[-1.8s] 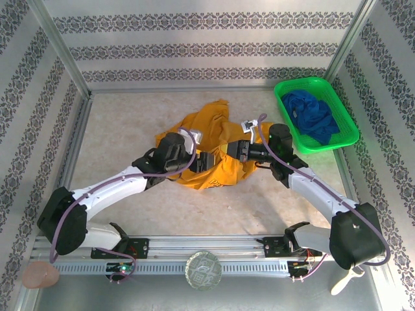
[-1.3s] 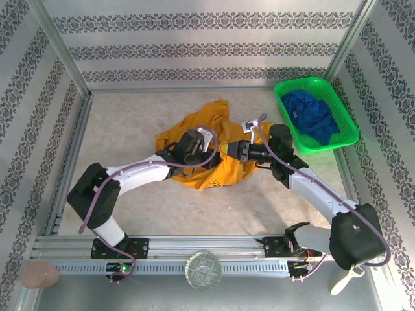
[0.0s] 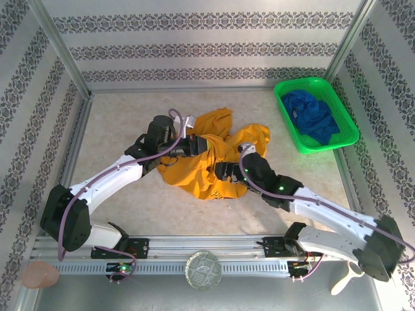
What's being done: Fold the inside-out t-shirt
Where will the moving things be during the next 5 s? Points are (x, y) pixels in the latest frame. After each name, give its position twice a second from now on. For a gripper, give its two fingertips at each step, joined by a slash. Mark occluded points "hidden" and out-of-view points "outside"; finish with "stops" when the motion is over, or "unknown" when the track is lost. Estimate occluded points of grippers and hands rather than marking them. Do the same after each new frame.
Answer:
orange t-shirt: (213, 157) (209, 152) (204, 150) (205, 154) (205, 154) (207, 155) stops
robot's left gripper: (211, 145)/(211, 145) (205, 135)/(205, 135) (198, 141)/(202, 137) (195, 145)/(203, 139) (205, 154)/(217, 149) (213, 152)/(214, 152) (214, 133)/(214, 133) (214, 133)/(214, 133) (213, 133)/(213, 133) (197, 139)/(199, 136) (199, 135)/(202, 134)
robot's right gripper: (218, 164)/(237, 164) (223, 150)/(223, 150) (215, 149)/(215, 149) (221, 152)/(221, 152) (221, 152)/(221, 152) (232, 158)/(232, 158) (233, 158)/(243, 161) (227, 148)/(240, 148) (219, 146)/(219, 146) (215, 141)/(215, 141) (218, 142)/(218, 142)

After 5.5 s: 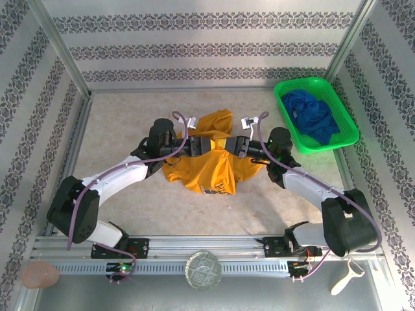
robot's left gripper: (214, 145)/(216, 145) (217, 140)/(217, 140) (217, 126)/(217, 126) (214, 125)/(214, 125) (189, 139)/(196, 137) (181, 146)/(190, 142) (185, 149)/(195, 145) (197, 148)/(208, 148) (201, 149)/(211, 151) (202, 143)/(212, 145) (203, 140)/(213, 142)
robot's right gripper: (218, 142)/(218, 142) (221, 149)/(224, 150) (225, 157)/(225, 157) (239, 144)/(248, 147) (217, 159)/(233, 157) (215, 158)/(223, 154) (220, 136)/(220, 136) (213, 137)/(213, 137) (213, 135)/(213, 135) (214, 137)/(214, 137) (215, 137)/(215, 137)

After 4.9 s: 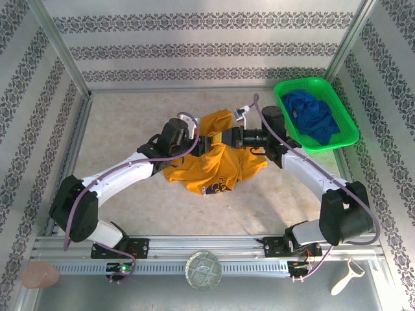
robot's left gripper: (202, 139)/(210, 141) (216, 146)/(216, 146) (212, 139)/(212, 139) (208, 134)/(208, 134) (208, 136)/(208, 136) (208, 135)/(208, 135) (207, 134)/(207, 134) (206, 133)/(206, 133) (192, 128)/(194, 126) (198, 137)/(205, 139) (201, 136)/(212, 142)
robot's right gripper: (215, 138)/(215, 138) (221, 136)/(221, 136) (220, 136)/(224, 141) (227, 135)/(235, 136) (209, 161)/(217, 160) (231, 142)/(241, 141) (217, 148)/(228, 145) (222, 139)/(222, 139) (217, 136)/(217, 136) (218, 139)/(218, 139) (218, 139)/(218, 139)

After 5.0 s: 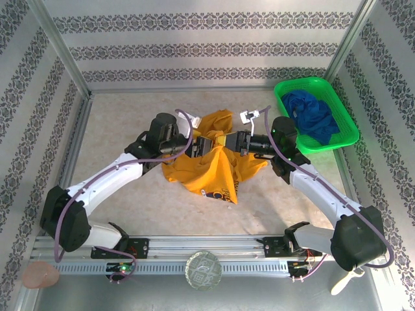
orange t-shirt: (210, 157) (210, 158) (209, 157) (207, 154) (207, 154) (208, 153) (215, 150) (216, 152) (213, 152) stops
robot's left gripper: (202, 136)/(212, 142) (223, 139)/(223, 139) (216, 131)/(216, 131) (209, 118)/(209, 118) (207, 120)/(207, 120) (204, 120)/(205, 119) (202, 138)/(208, 141) (212, 151)/(212, 151) (198, 156)/(198, 156) (178, 161)/(178, 161) (178, 161)/(178, 161)
robot's right gripper: (218, 139)/(218, 139) (229, 140)/(229, 140) (218, 138)/(224, 139) (230, 139)/(237, 137) (204, 136)/(212, 134) (209, 129)/(210, 129) (221, 125)/(221, 125) (233, 131)/(233, 131) (236, 149)/(236, 149) (243, 140)/(247, 142) (208, 151)/(215, 152)

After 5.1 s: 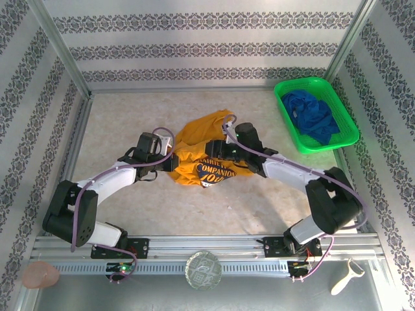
robot's left gripper: (178, 161)/(178, 161) (178, 159)/(178, 159) (178, 160)/(178, 160) (182, 153)/(182, 153) (175, 151)/(185, 154) (198, 161)/(209, 164) (194, 151)/(204, 152) (200, 149)/(200, 149) (200, 154)/(200, 154) (198, 153)/(198, 153) (185, 135)/(187, 136)
robot's right gripper: (205, 148)/(211, 149) (200, 147)/(206, 149) (201, 140)/(201, 140) (214, 124)/(214, 124) (207, 131)/(207, 131) (201, 137)/(201, 137) (195, 140)/(196, 140) (200, 127)/(201, 127) (216, 130)/(229, 132) (221, 155)/(232, 156) (230, 120)/(230, 120)

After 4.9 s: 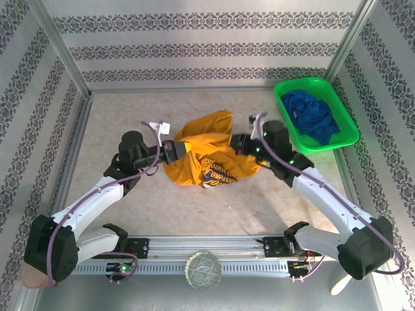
orange t-shirt: (210, 152) (228, 145) (232, 146) stops
robot's left gripper: (191, 145)/(191, 145) (177, 110)/(184, 112) (200, 129)/(211, 137) (208, 126)/(220, 135) (203, 125)/(205, 126) (207, 125)/(216, 132) (212, 130)/(218, 134) (209, 133)/(209, 133) (206, 118)/(211, 121) (214, 126)/(223, 133) (217, 129)/(217, 129)
robot's right gripper: (229, 139)/(230, 139) (230, 95)/(230, 95) (227, 112)/(227, 112) (222, 117)/(222, 117) (234, 115)/(235, 115) (234, 119)/(234, 119) (228, 121)/(228, 121) (232, 119)/(233, 119) (233, 119)/(234, 119) (227, 124)/(227, 124) (230, 125)/(230, 125)

